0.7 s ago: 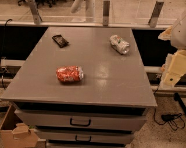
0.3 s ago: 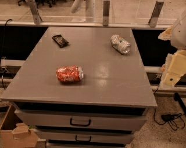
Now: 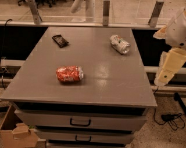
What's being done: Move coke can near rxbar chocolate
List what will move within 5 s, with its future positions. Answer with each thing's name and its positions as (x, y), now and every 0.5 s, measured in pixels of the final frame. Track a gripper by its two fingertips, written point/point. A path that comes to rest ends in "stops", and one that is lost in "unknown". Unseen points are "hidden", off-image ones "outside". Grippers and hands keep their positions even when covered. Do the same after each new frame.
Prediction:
red coke can: (70, 74) (70, 74) (70, 74) (70, 74) (70, 74) (71, 71) (75, 63) (77, 57) (74, 55) (71, 47) (67, 40)
robot gripper with yellow fingers: (159, 84)/(158, 75) (122, 81)/(122, 72) (93, 83)/(94, 73) (74, 86)/(76, 75) (66, 88)/(69, 75) (67, 79)/(69, 70) (70, 69)/(73, 62) (72, 62)/(74, 56) (69, 60)/(72, 54) (67, 52)/(70, 46) (62, 44)/(65, 39)

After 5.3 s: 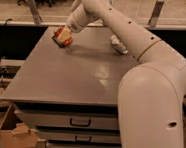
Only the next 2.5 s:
red coke can: (63, 36) (64, 36) (66, 36) (67, 36) (70, 38) (73, 39)
robot gripper with yellow fingers: (59, 40)/(61, 36) (59, 40)/(61, 35) (61, 40)/(63, 35) (64, 41)/(66, 36) (70, 44)/(72, 38) (76, 46)/(77, 40)

